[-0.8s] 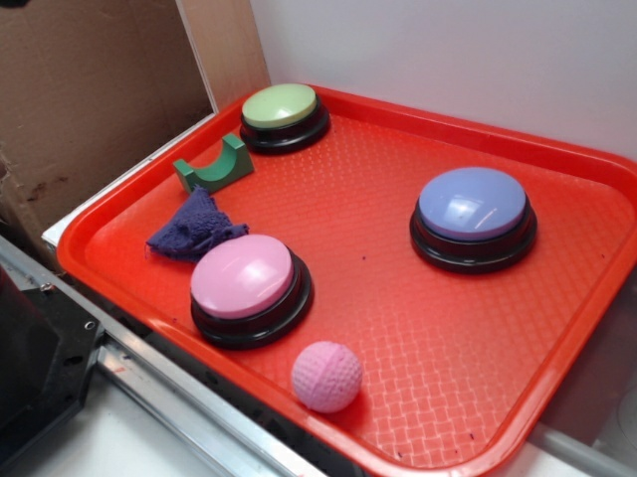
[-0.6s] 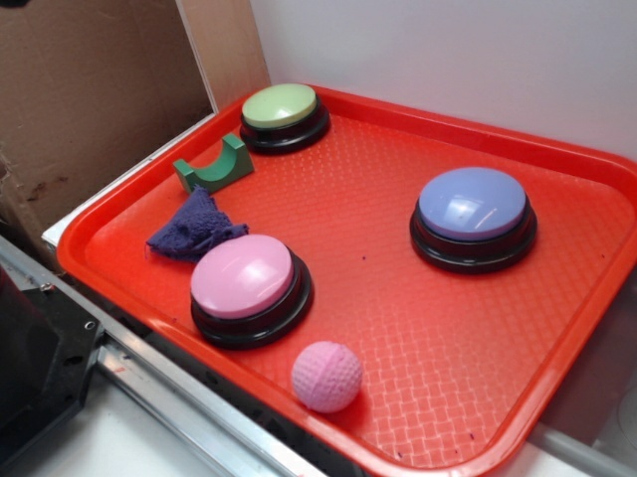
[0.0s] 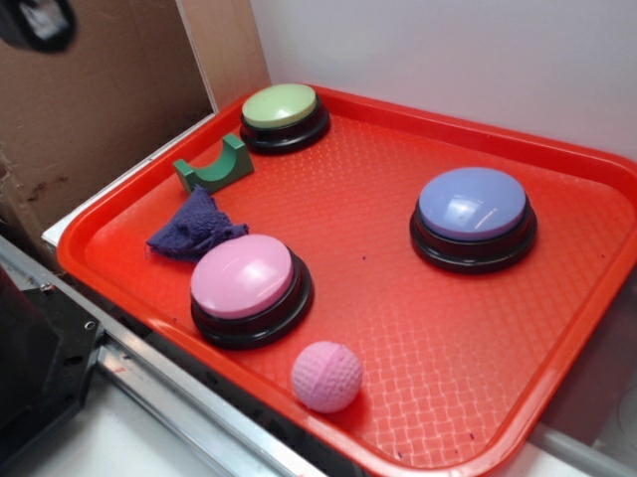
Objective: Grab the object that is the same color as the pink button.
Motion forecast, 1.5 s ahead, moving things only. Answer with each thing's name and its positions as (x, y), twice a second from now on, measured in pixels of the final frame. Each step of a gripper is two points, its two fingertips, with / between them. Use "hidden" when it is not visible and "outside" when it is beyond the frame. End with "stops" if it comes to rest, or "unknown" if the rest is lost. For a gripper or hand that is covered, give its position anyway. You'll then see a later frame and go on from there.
robot's right gripper: (11, 38)/(60, 50) (166, 174)/(238, 198) (253, 303)/(341, 326) (303, 378)/(391, 413)

